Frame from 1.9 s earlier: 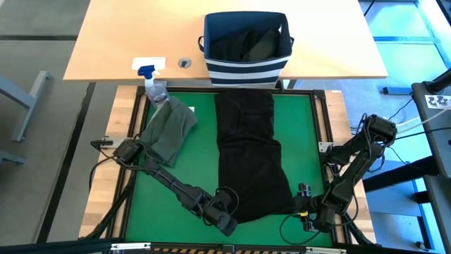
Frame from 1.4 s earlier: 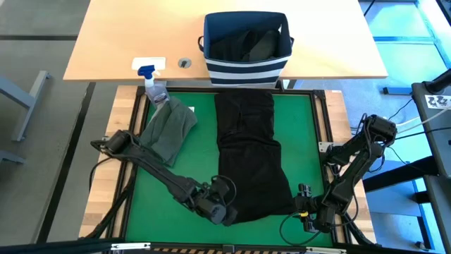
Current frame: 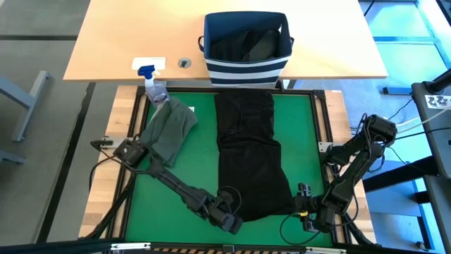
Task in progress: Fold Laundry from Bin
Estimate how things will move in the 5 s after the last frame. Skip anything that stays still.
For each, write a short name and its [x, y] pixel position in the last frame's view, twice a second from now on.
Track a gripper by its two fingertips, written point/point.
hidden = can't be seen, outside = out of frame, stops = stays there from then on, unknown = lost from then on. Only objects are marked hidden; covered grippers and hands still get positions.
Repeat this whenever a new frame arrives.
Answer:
black pants: [251, 158] [249, 157] [249, 157] [249, 157] [249, 157] [249, 157] [249, 157] [248, 163] [247, 170] [243, 173] [241, 168]
robot's left gripper: [229, 217]/[233, 220] [227, 204]/[228, 204] [220, 208]/[220, 208] [216, 209]/[219, 215] [229, 204]/[230, 213] [228, 204]/[226, 216] [224, 207]/[222, 216] [225, 214]/[225, 214] [226, 238]/[226, 238] [225, 252]/[225, 253] [216, 184]/[216, 185]
robot's right gripper: [292, 216]/[291, 205] [291, 217]/[290, 206] [291, 217]/[290, 206] [292, 222]/[291, 210] [286, 225]/[284, 213] [272, 217]/[273, 204] [272, 222]/[273, 209] [274, 213]/[275, 207] [280, 228]/[280, 227] [285, 233]/[285, 233] [273, 179]/[273, 178]

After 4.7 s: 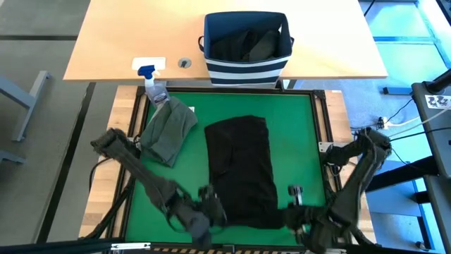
black pants: [242, 174] [241, 164] [241, 156] [241, 154] stops
robot's left gripper: [220, 223]/[220, 223] [214, 166]/[214, 166] [213, 134]/[213, 134] [216, 123]/[216, 126] [215, 118]/[217, 125] [225, 145]/[226, 152] [220, 147]/[221, 154] [217, 126]/[220, 132] stops
robot's right gripper: [281, 212]/[281, 211] [270, 160]/[270, 160] [263, 127]/[263, 127] [262, 119]/[263, 118] [260, 114]/[264, 106] [249, 148]/[252, 139] [254, 160]/[257, 152] [249, 157]/[252, 149] stops

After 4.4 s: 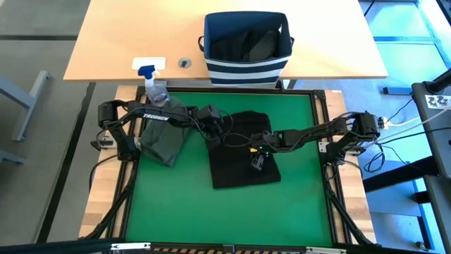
black pants: [241, 150] [241, 150] [241, 150] [241, 150] [241, 150] [241, 150] [240, 150] [239, 150] [238, 150] [237, 171] [237, 193]
robot's left gripper: [219, 126]/[221, 133] [220, 129]/[221, 136] [216, 126]/[217, 132] [222, 119]/[223, 126] [225, 144]/[225, 155] [220, 176]/[219, 187] [219, 178]/[219, 188] [218, 179]/[218, 187] [217, 183]/[217, 184] [215, 197]/[215, 198] [217, 228]/[216, 229]
robot's right gripper: [249, 157]/[252, 149] [249, 156]/[252, 148] [249, 156]/[252, 148] [254, 152]/[257, 143] [262, 165]/[264, 155] [269, 189]/[268, 178] [265, 186]/[265, 175] [271, 187]/[270, 177] [271, 182]/[270, 174] [274, 190]/[274, 189] [282, 215]/[282, 215]

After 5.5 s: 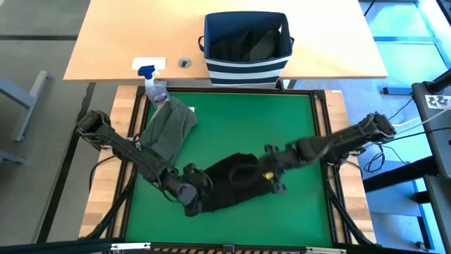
black pants: [229, 182] [222, 167] [211, 161] [206, 157] [205, 157] [205, 157] [205, 157] [205, 157] [205, 157] [216, 162] [226, 167]
robot's left gripper: [208, 193]/[208, 194] [197, 178]/[197, 179] [186, 170]/[187, 171] [178, 164]/[180, 166] [170, 161]/[176, 166] [182, 160]/[188, 165] [177, 160]/[183, 165] [187, 159]/[192, 166] [194, 148]/[198, 155] [193, 157]/[197, 163] [217, 168]/[222, 171]
robot's right gripper: [264, 177]/[264, 177] [245, 147]/[245, 146] [228, 135]/[228, 134] [218, 132]/[220, 128] [222, 127]/[226, 119] [215, 140]/[218, 133] [218, 141]/[221, 133] [225, 133]/[227, 125] [242, 144]/[244, 136] [259, 158]/[262, 152] [262, 167]/[263, 162]

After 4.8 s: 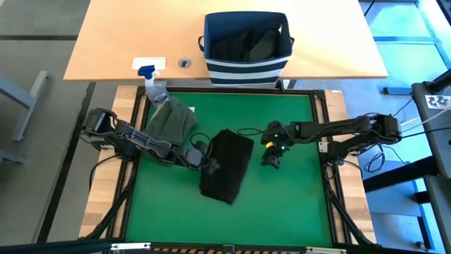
robot's left gripper: [215, 166]/[220, 167] [207, 161]/[213, 165] [201, 151]/[206, 154] [204, 154]/[210, 158] [208, 159]/[212, 164] [207, 161]/[210, 165] [214, 159]/[217, 163] [214, 160]/[217, 164] [218, 161]/[222, 164] [221, 160]/[222, 161] [221, 157]/[222, 158]
robot's right gripper: [261, 164]/[262, 158] [256, 160]/[262, 154] [245, 160]/[254, 155] [242, 162]/[250, 158] [242, 163]/[250, 158] [242, 164]/[250, 159] [241, 164]/[248, 159] [240, 164]/[247, 160] [238, 164]/[246, 160] [238, 162]/[241, 158] [234, 154]/[235, 153]

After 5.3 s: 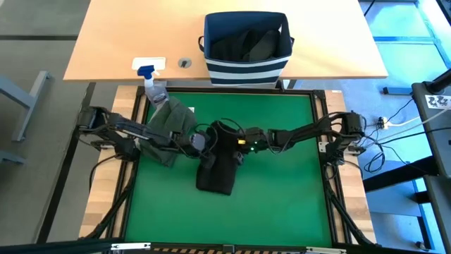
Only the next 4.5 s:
black pants: [219, 157] [194, 143] [170, 128] stops
robot's left gripper: [214, 155]/[215, 156] [191, 145]/[192, 146] [166, 124]/[167, 125] [155, 116]/[156, 117] [151, 116]/[155, 120] [168, 110]/[173, 115] [163, 113]/[169, 116] [171, 97]/[177, 102] [178, 84]/[183, 89] [183, 82]/[189, 86]
robot's right gripper: [227, 149]/[227, 148] [198, 140]/[199, 139] [177, 121]/[178, 120] [176, 119]/[177, 119] [177, 122]/[181, 121] [178, 124]/[184, 121] [186, 126]/[191, 120] [209, 108]/[214, 100] [256, 59]/[264, 52] [261, 30]/[268, 25]

